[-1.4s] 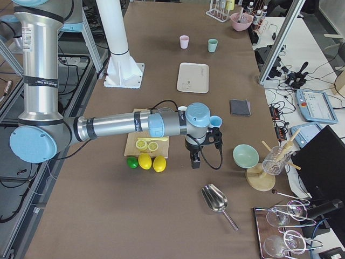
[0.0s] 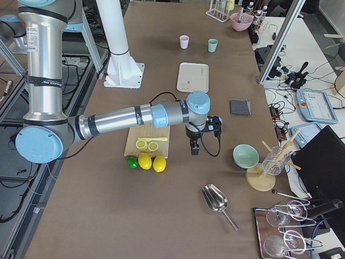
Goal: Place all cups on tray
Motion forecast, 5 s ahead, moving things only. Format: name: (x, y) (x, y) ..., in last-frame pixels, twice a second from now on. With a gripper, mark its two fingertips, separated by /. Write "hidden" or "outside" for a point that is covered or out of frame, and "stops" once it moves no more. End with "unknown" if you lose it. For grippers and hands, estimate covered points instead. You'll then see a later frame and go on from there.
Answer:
white cup: hidden (182, 114) (183, 110) (184, 104) (184, 97) (184, 90) (183, 81) stops
pink cup: (184, 42) (184, 42) (184, 42) (184, 42) (184, 42) (184, 42) (184, 42) hidden hidden (190, 53) (189, 57)
robot's left gripper: outside outside (194, 2)/(194, 6) (193, 4)/(193, 8) (192, 10)/(192, 14) (189, 22)/(189, 27) (186, 31)/(185, 36) (185, 36)/(185, 36) (189, 39)/(189, 39) (191, 47)/(191, 47) (187, 54)/(187, 54)
robot's right gripper: (192, 126)/(193, 142) (189, 114)/(190, 128) (185, 109)/(186, 122) (182, 114)/(184, 124) (185, 108)/(185, 110) (186, 89)/(186, 90) (186, 82)/(186, 82) (184, 83)/(184, 83) (187, 80)/(187, 83) (197, 73)/(196, 84) (207, 93)/(207, 105)

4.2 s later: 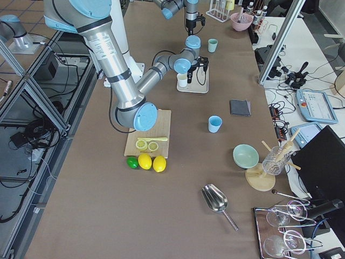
blue cup: (215, 124) (215, 124) (215, 124) (215, 124) (213, 116) (210, 103) (206, 89) (200, 76) (200, 77) stops
pink cup: hidden (190, 54) (188, 58) (187, 63) (186, 64) (186, 64) (186, 64) hidden hidden hidden (186, 64)
robot's left gripper: (190, 42)/(190, 42) (190, 50)/(190, 50) (186, 56)/(186, 56) (186, 57)/(187, 58) (188, 51)/(189, 57) (197, 32)/(197, 39) (204, 25)/(203, 32) (211, 27)/(210, 34) (216, 32)/(215, 38) (213, 35)/(213, 41) (212, 41)/(212, 42)
robot's right gripper: (191, 75)/(190, 82) (202, 80)/(201, 92) (211, 103)/(212, 115) (216, 119)/(218, 131) (217, 124)/(218, 133) (210, 111)/(210, 112) (205, 88)/(205, 88) (198, 78)/(198, 78) (197, 77)/(196, 80) (202, 66)/(199, 76) (206, 66)/(204, 77)

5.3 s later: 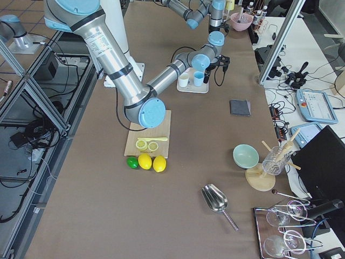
robot's left gripper: (212, 46)/(212, 46) (206, 56)/(206, 57) (201, 62)/(201, 62) (201, 49)/(202, 54) (205, 15)/(204, 22) outside outside stops
robot's right gripper: (208, 70)/(205, 81) (208, 77)/(206, 88) (208, 79)/(206, 91) (210, 82)/(208, 93) (213, 99)/(214, 112) (209, 123)/(212, 137) (202, 137)/(205, 152) (199, 143)/(202, 160) (199, 144)/(202, 161) stops

